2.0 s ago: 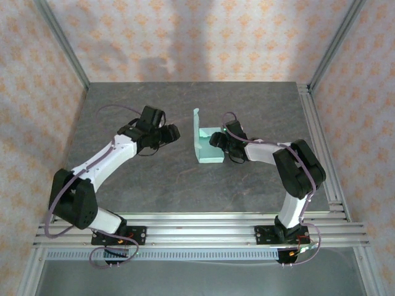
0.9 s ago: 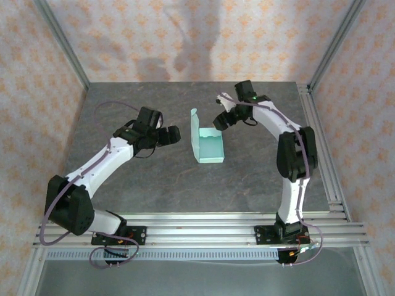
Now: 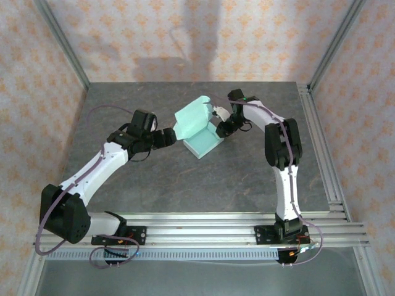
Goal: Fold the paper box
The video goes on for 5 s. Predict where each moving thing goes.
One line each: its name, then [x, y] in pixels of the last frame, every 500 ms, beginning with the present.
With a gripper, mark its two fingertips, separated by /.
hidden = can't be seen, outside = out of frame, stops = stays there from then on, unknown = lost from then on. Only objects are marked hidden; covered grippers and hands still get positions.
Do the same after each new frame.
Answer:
mint green paper box: [198, 127] [212, 122] [213, 123] [214, 124] [214, 125] [216, 125] [217, 124] [215, 123] [213, 110] [210, 109] [210, 112]
robot's left gripper: [154, 142]/[172, 137] [156, 146]/[174, 139] [173, 146]/[187, 141] [188, 143]/[196, 141] [189, 147]/[196, 145] [189, 143]/[196, 141] [188, 144]/[196, 142] [173, 146]/[182, 142] [173, 142]/[183, 136] [199, 129]/[207, 125] [201, 128]/[208, 124]
robot's right gripper: [218, 136]/[220, 134] [230, 135]/[234, 135] [228, 136]/[239, 136] [228, 129]/[237, 129] [229, 136]/[235, 136] [229, 134]/[233, 134] [231, 136]/[232, 136] [232, 136]/[233, 136] [224, 116]/[225, 116] [216, 117]/[217, 117] [214, 117]/[215, 117]

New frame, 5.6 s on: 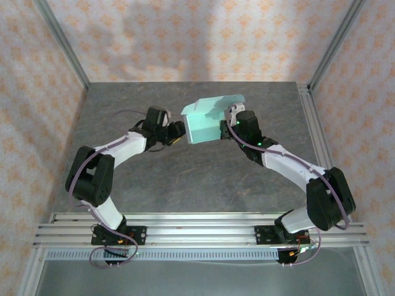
mint green paper box: [209, 117] [216, 132] [220, 136] [223, 134] stops
robot's left gripper: [180, 136]/[188, 130] [166, 140]/[174, 134] [162, 141]/[171, 135] [160, 140]/[170, 135] [174, 135]/[184, 131] [191, 150]/[199, 148] [190, 144]/[205, 143] [178, 121]/[198, 127] [176, 126]/[194, 134] stops
robot's right gripper: [223, 122]/[223, 121] [231, 144]/[231, 144] [235, 147]/[235, 147] [231, 147]/[242, 147] [238, 137]/[253, 140] [260, 148]/[272, 154] [262, 134]/[277, 137] [243, 123]/[257, 114] [249, 123]/[252, 120] [248, 126]/[251, 123] [247, 127]/[250, 124]

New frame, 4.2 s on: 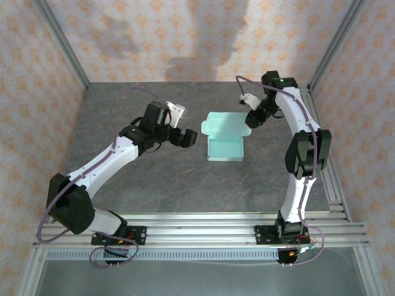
robot's left gripper: [177, 126]/[195, 135] [177, 127]/[196, 135] [178, 128]/[196, 135] [178, 128]/[196, 135] [178, 128]/[196, 136] [178, 127]/[196, 135] [192, 112]/[204, 121] [201, 122]/[205, 126] [201, 121]/[203, 124] [202, 117]/[205, 121] [202, 120]/[205, 123]
robot's right gripper: [248, 126]/[251, 123] [248, 126]/[250, 124] [247, 126]/[251, 122] [247, 125]/[249, 123] [245, 124]/[247, 122] [245, 125]/[245, 125] [246, 126]/[246, 126] [246, 126]/[246, 126] stops

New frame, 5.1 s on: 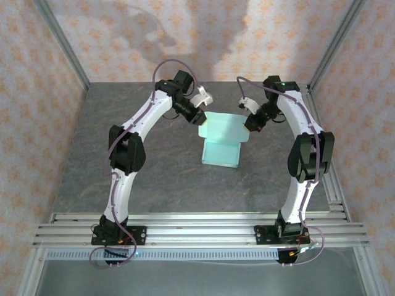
mint green paper box: [223, 138] [223, 137] [228, 127] [226, 118] [222, 111] [220, 117] [219, 130] [218, 138] [218, 139] [218, 139] [219, 135]
robot's left gripper: [204, 121]/[205, 122] [205, 122]/[206, 122] [211, 114]/[211, 114] [212, 107]/[212, 108] [206, 107]/[214, 110] [184, 104]/[196, 111] [179, 109]/[192, 120] [192, 119]/[199, 127] [196, 125]/[198, 128] stops
robot's right gripper: [246, 129]/[246, 129] [246, 128]/[246, 128] [249, 119]/[249, 119] [247, 113]/[247, 113] [243, 110]/[243, 110] [242, 110]/[242, 110] [241, 121]/[241, 121] [239, 129]/[239, 129] stops

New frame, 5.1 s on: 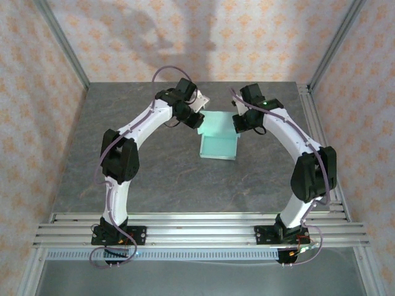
mint green paper box: [219, 134] [223, 128] [226, 129] [228, 131] [229, 131] [229, 132] [229, 133] [228, 134] [224, 135] [218, 136] [212, 138]
robot's left gripper: [200, 123]/[200, 124] [207, 117]/[207, 117] [211, 117]/[211, 117] [215, 119]/[215, 119] [215, 124]/[216, 124] [213, 132]/[213, 132] [210, 134]/[213, 135] [198, 135]/[209, 139] [185, 121]/[199, 121] [189, 131]/[201, 129] [191, 138]/[198, 136]
robot's right gripper: [239, 126]/[239, 126] [242, 122]/[242, 122] [245, 124]/[245, 124] [247, 128]/[247, 128] [246, 134]/[246, 134] [234, 129]/[251, 133] [247, 121]/[265, 127] [243, 128]/[260, 137] [237, 138]/[247, 141] [224, 140]/[231, 140] [220, 138]/[234, 141]

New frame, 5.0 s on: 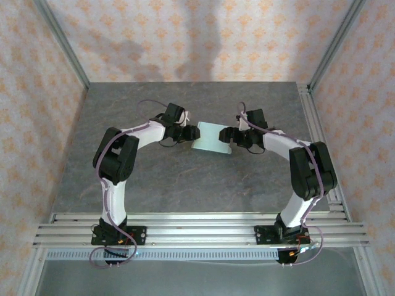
mint green paper box: [212, 138] [210, 137] [212, 133] [211, 130] [211, 128] [213, 118] [215, 110] [214, 114] [214, 119] [214, 121] [213, 127]
robot's left gripper: [190, 138]/[198, 136] [193, 135]/[197, 134] [194, 135]/[195, 135] [193, 136]/[195, 136] [183, 139]/[195, 135] [175, 119]/[193, 125] [184, 118]/[199, 137] [186, 116]/[196, 132] [193, 120]/[197, 132] [195, 124]/[197, 132] [196, 126]/[198, 134]
robot's right gripper: [220, 138]/[234, 141] [221, 135]/[231, 142] [221, 131]/[230, 139] [219, 130]/[224, 136] [219, 127]/[222, 131] [223, 117]/[226, 122] [226, 105]/[229, 110] [225, 109]/[227, 115] [226, 117]/[227, 123] [226, 118]/[227, 124] [227, 115]/[229, 127]

